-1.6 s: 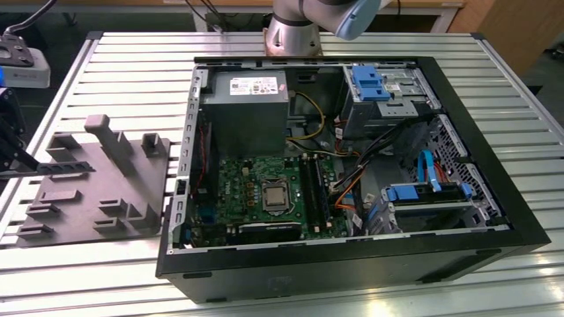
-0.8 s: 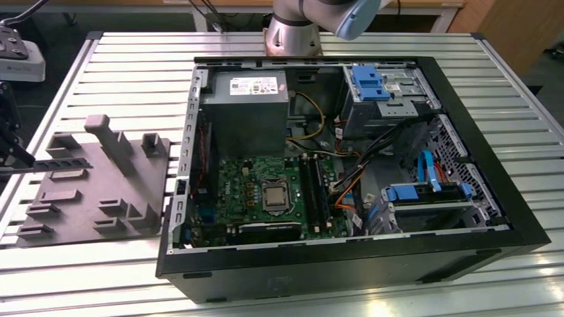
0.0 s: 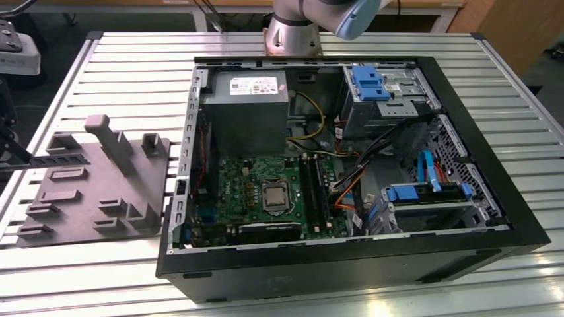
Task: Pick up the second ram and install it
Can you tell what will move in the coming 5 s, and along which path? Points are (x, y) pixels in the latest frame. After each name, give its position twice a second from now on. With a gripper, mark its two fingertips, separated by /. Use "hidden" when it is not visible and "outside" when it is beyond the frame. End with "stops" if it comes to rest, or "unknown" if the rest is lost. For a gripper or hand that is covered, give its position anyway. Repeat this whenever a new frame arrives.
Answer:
RAM stick: (35, 163) (34, 161) (32, 158) (31, 156) (29, 154) (28, 151) (27, 149) (25, 147) (22, 144) (21, 141) (20, 138)
gripper: (19, 159)/(19, 161) (17, 157)/(16, 158) (15, 155)/(14, 156) (13, 153)/(12, 154) (10, 150)/(10, 151) (8, 148)/(8, 149) (6, 145)/(6, 146) (4, 143)/(3, 144) (3, 140)/(3, 142) (3, 138)/(3, 140) (2, 135)/(2, 136)

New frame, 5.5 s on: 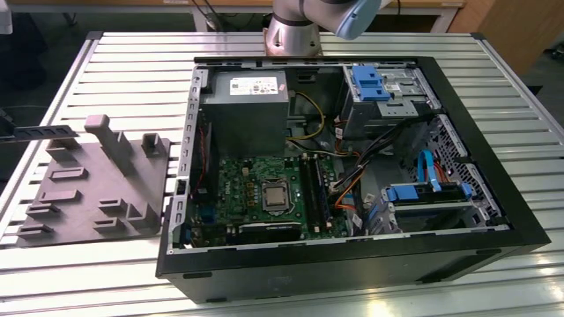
RAM stick: (18, 135) (17, 131) (15, 127) (14, 122) (12, 118) (10, 115) (8, 113) (7, 113) (6, 113) (5, 114) (4, 118)
gripper: (2, 131)/(1, 132) (0, 126)/(0, 127) outside outside outside outside outside outside outside outside outside

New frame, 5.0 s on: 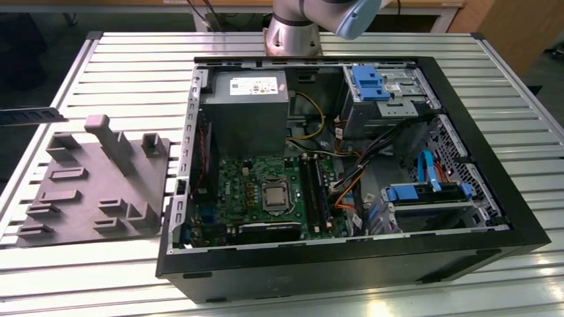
RAM stick: (4, 118) (4, 119) (7, 119) (12, 119) (22, 119) (32, 118) (42, 118) (52, 118) (62, 117) (73, 117) (84, 117)
gripper: outside outside outside outside (1, 113)/(1, 114) (11, 113)/(11, 114) (23, 112)/(22, 114) (34, 112)/(34, 113) (46, 112)/(46, 113) (57, 111)/(57, 113) (68, 111)/(68, 112)

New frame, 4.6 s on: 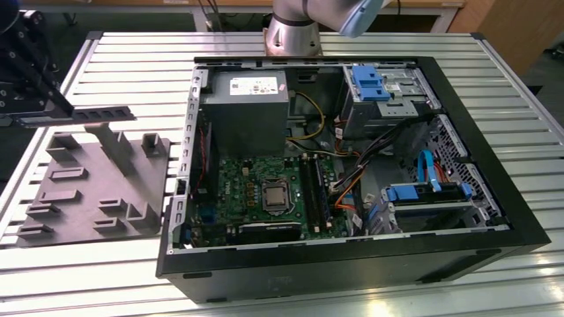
RAM stick: (75, 117) (86, 117) (96, 116) (106, 115) (113, 115) (121, 115) (128, 114) (135, 114) (142, 114) (149, 114) (157, 114)
gripper: (59, 111)/(59, 113) (70, 111)/(70, 112) (80, 111)/(80, 112) (89, 110)/(89, 112) (98, 110)/(98, 111) (107, 110)/(107, 111) (115, 109)/(115, 111) (123, 109)/(123, 110) (131, 109)/(130, 110) (138, 109)/(138, 110) (146, 108)/(145, 110)

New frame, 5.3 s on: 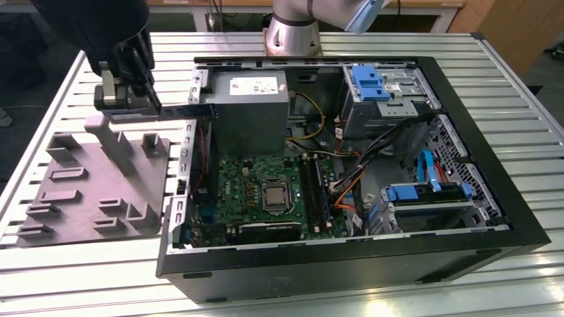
RAM stick: (161, 114) (169, 113) (174, 113) (180, 113) (187, 113) (193, 112) (200, 112) (207, 112) (215, 112) (221, 111) (227, 111)
gripper: (150, 108)/(150, 110) (157, 108)/(157, 109) (164, 108)/(163, 109) (170, 108)/(170, 109) (176, 108)/(176, 109) (184, 107)/(184, 108) (190, 107)/(190, 108) (197, 107)/(197, 108) (204, 107)/(204, 108) (211, 106)/(211, 108) (217, 106)/(217, 107)

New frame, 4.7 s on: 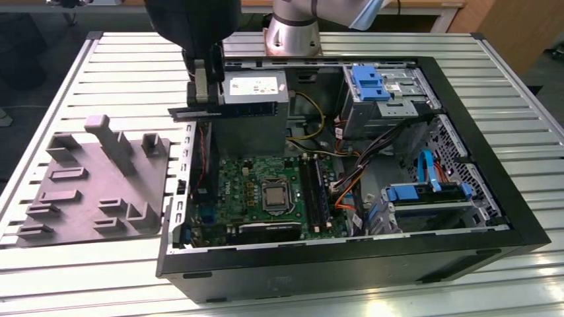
RAM stick: (224, 111) (230, 111) (236, 111) (243, 111) (250, 111) (257, 111) (263, 111) (269, 111) (275, 111) (280, 111) (284, 112)
gripper: (213, 106)/(213, 108) (220, 106)/(220, 107) (227, 106)/(227, 107) (234, 106)/(234, 107) (242, 105)/(242, 107) (250, 105)/(250, 106) (258, 105)/(258, 106) (263, 105)/(264, 106) (268, 105)/(268, 106) (272, 105)/(272, 106) (275, 106)/(275, 107)

